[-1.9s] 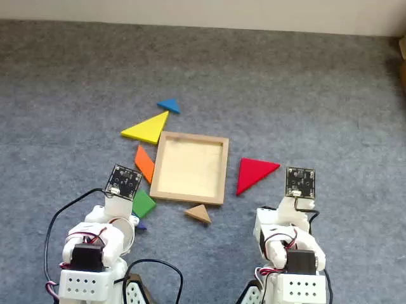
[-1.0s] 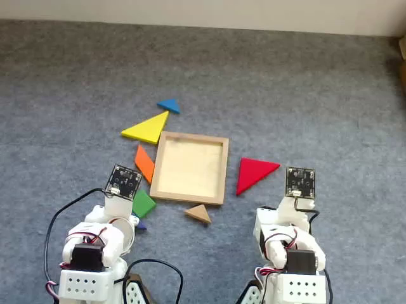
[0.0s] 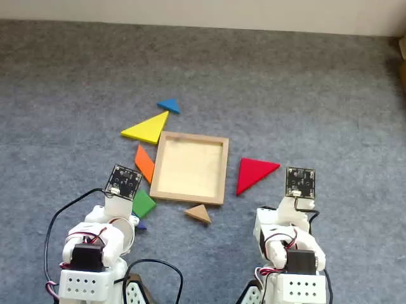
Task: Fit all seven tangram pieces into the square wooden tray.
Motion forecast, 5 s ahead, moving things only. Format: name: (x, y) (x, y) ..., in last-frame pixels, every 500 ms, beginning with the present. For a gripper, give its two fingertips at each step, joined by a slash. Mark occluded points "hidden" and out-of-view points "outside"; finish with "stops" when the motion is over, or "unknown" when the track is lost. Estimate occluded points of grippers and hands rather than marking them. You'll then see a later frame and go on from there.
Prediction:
large red triangle: (253, 173) (253, 173) (253, 173) (253, 173) (253, 173) (253, 173) (253, 173) (253, 173) (251, 175) (248, 177) (245, 179)
right gripper: (267, 208)/(275, 210) (259, 208)/(268, 209) (278, 201)/(286, 204) (286, 187)/(295, 189) (279, 175)/(289, 177) (258, 165)/(270, 170) (240, 160)/(259, 173) (235, 157)/(257, 174) (237, 157)/(257, 174) (239, 159)/(258, 174) (242, 160)/(259, 174)

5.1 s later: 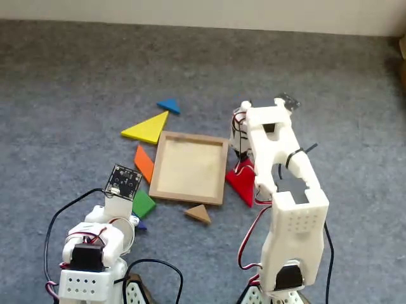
large red triangle: (244, 179) (244, 180) (244, 180) (250, 180) (259, 181) (263, 183) stops
right gripper: (242, 160)/(259, 174) (237, 167)/(256, 173) (232, 174)/(254, 172) (235, 176)/(258, 172) (247, 173)/(269, 169) (257, 174)/(279, 169) (253, 180)/(279, 175) (245, 186)/(274, 182) stops

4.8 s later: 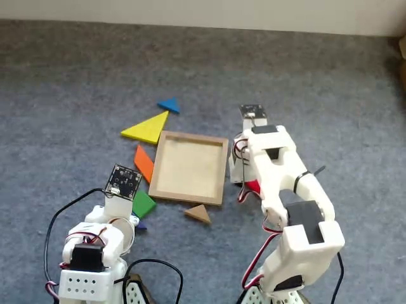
large red triangle: (263, 183) (263, 182) (264, 182) (262, 165) (225, 164) (211, 168) (213, 172) (213, 172) (213, 172) (216, 174) (225, 180)
right gripper: (241, 186)/(273, 183) (243, 184)/(273, 182) (245, 182)/(274, 181) (244, 165)/(271, 164) (206, 163)/(234, 163) (193, 166)/(220, 167) (193, 170)/(221, 170) (193, 170)/(221, 169) (193, 170)/(221, 168) (197, 172)/(224, 169) (208, 177)/(234, 171)

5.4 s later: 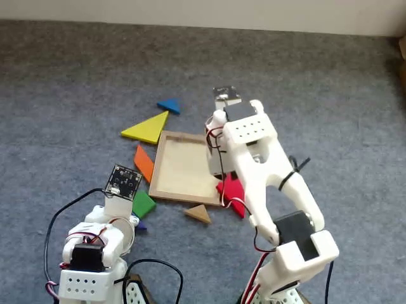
large red triangle: (234, 189) (233, 189) (219, 182) (213, 178) (208, 173) (204, 169) (207, 167) (209, 167) stops
right gripper: (229, 179)/(250, 175) (228, 186)/(247, 184) (214, 182)/(232, 178) (207, 177)/(225, 172) (201, 171)/(219, 166) (197, 165)/(215, 161) (204, 159)/(220, 156) (213, 157)/(228, 154) (224, 164)/(240, 161) (241, 185)/(256, 183) (256, 202)/(269, 201)

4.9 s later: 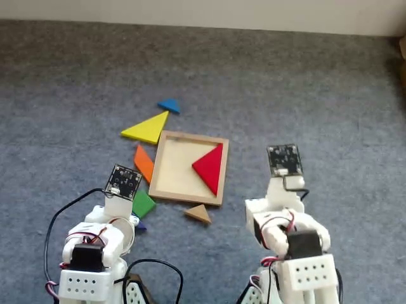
green square: (141, 203) (141, 203) (141, 203) (141, 203) (141, 203) (141, 203) (141, 203) (146, 175) hidden hidden hidden
left gripper: (119, 219)/(110, 215) (119, 219)/(110, 215) (117, 198)/(107, 193) (124, 183)/(110, 174) (136, 208)/(111, 192) (148, 216)/(123, 198) (146, 212)/(131, 193) (147, 192)/(133, 174) (154, 183)/(140, 165) (159, 182)/(145, 165) (164, 182)/(150, 164)
right gripper: (255, 203)/(269, 202) (258, 199)/(267, 199) (258, 193)/(266, 193) (257, 196)/(266, 196) (258, 198)/(266, 199) (262, 198)/(270, 199) stops

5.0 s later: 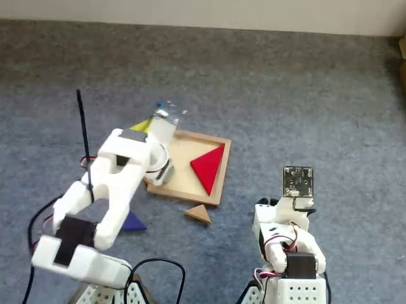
left gripper: (164, 182)/(150, 164) (181, 184)/(165, 165) (190, 175)/(173, 158) (168, 176)/(155, 161) (177, 184)/(163, 167) (185, 192)/(171, 174) (194, 200)/(178, 181) (203, 229)/(188, 201) (202, 224)/(193, 206) (202, 220)/(195, 206) (202, 219)/(196, 205)

